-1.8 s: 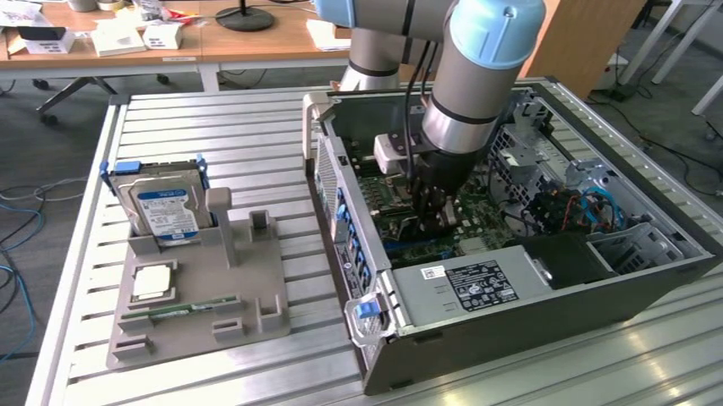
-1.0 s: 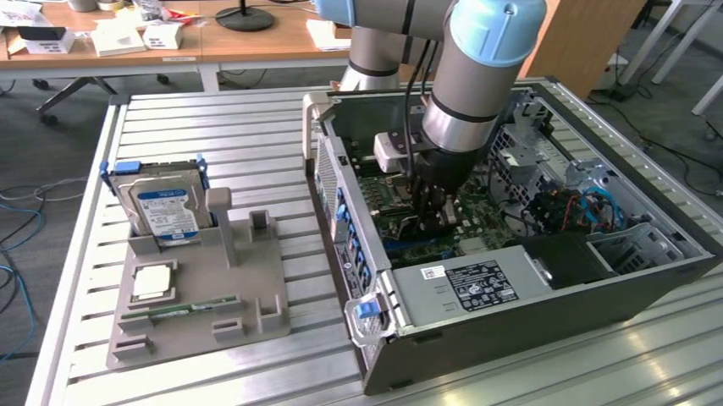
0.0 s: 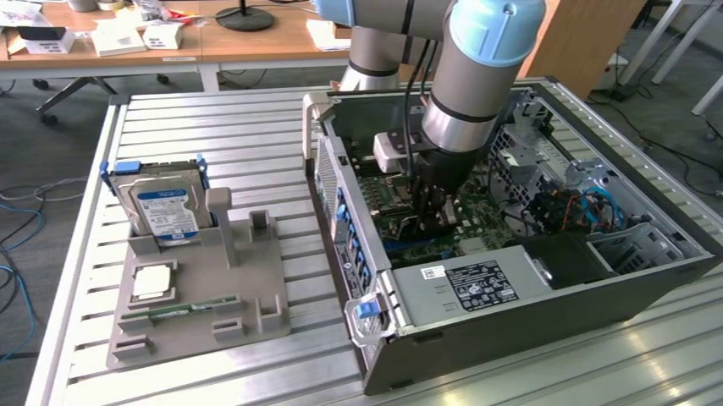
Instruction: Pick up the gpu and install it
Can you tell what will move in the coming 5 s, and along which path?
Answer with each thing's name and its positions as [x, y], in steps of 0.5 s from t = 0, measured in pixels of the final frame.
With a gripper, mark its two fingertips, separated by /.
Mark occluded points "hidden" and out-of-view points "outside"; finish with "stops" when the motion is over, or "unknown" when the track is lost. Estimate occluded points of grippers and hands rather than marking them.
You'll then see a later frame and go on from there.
gripper: [416, 222]/[420, 231] [415, 222]/[419, 231] [415, 223]/[419, 232] [415, 223]/[419, 232] [415, 223]/[419, 232] [415, 223]/[419, 232] [415, 223]/[419, 232] [414, 221]/[420, 233] [414, 217]/[421, 233] [415, 213]/[423, 229] [417, 206]/[425, 222]

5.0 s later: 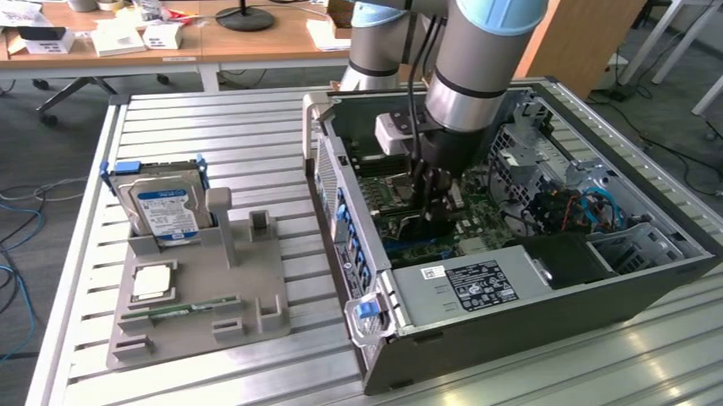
gripper: [417, 206]/[425, 222] [420, 198]/[428, 215] [422, 191]/[431, 208] [424, 184]/[433, 201] [426, 178]/[435, 194] [426, 176]/[436, 193] [426, 176]/[436, 193] [426, 176]/[436, 193] [428, 180]/[433, 189] stops

